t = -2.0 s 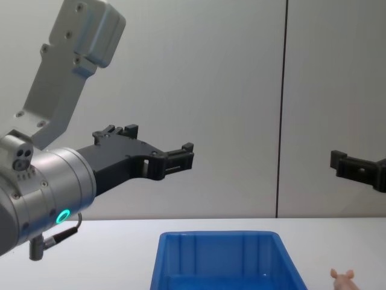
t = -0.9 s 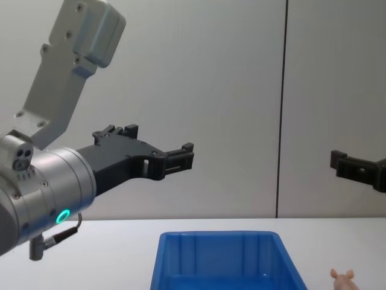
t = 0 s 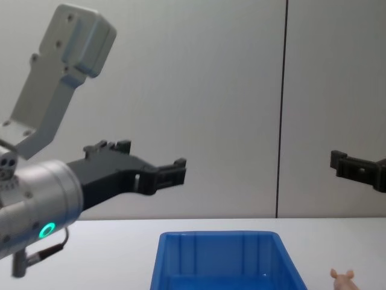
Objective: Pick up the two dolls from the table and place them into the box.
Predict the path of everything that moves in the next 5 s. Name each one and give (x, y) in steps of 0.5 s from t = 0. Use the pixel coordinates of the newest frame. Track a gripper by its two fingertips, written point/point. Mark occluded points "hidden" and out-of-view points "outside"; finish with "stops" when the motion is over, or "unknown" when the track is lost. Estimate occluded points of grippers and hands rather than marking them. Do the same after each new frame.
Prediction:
blue toy figure: hidden hidden hidden hidden hidden hidden hidden hidden (78, 285) (91, 260) (123, 241)
left gripper: (126, 146)/(182, 165) (95, 192)/(151, 211) (62, 243)/(118, 265) (49, 276)/(103, 286) outside outside outside outside (65, 286)/(90, 289) (77, 260)/(101, 267) (107, 240)/(130, 249)

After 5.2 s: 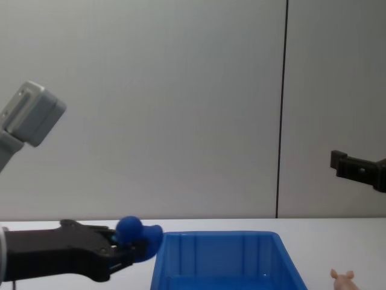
left gripper: (122, 238)/(144, 248) (176, 240)/(196, 256) (212, 237)/(238, 264) (201, 230)/(235, 262) (166, 224)/(205, 253) (120, 227)/(164, 250) (69, 237)/(120, 254) (32, 248)/(79, 262) (14, 260)/(40, 272) (0, 270)/(8, 281) (0, 272)/(5, 282)
right gripper: (335, 159)/(385, 145) (335, 159)/(385, 145) (335, 159)/(385, 145) (335, 159)/(385, 145) (335, 159)/(385, 145) (335, 159)/(385, 145) (347, 162)/(385, 148) (364, 166)/(385, 152) outside outside outside

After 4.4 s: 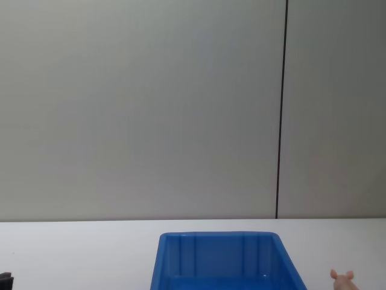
brown toy lion: hidden hidden hidden hidden hidden hidden hidden hidden (364, 192) (316, 195) (271, 242)
left gripper: (0, 270)/(8, 280) (0, 272)/(5, 282) (0, 274)/(2, 284) stops
right gripper: outside outside outside outside outside outside outside outside (352, 203)/(368, 195) (304, 186)/(325, 178) (259, 188)/(284, 179)

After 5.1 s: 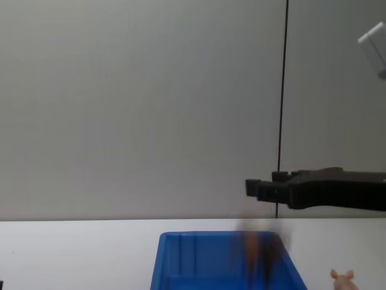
brown toy lion: (262, 251) (247, 264) (233, 276) (219, 288) stops
right gripper: (250, 188)/(276, 179) (265, 193)/(298, 185) (281, 198)/(321, 191) (297, 202)/(343, 196) (322, 224)/(366, 220) (341, 248)/(383, 245) (338, 273)/(377, 269) (334, 287)/(369, 284) (331, 289)/(363, 289) outside outside

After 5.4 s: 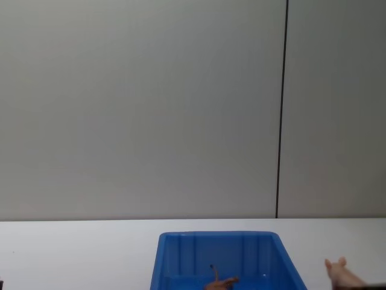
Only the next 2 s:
pink toy pig: (346, 283) (337, 240) (304, 207) (266, 216) (258, 288)
right gripper: (337, 289)/(353, 289) (326, 248)/(343, 244) (295, 217)/(312, 211) (253, 206)/(274, 200) (228, 206)/(267, 201)

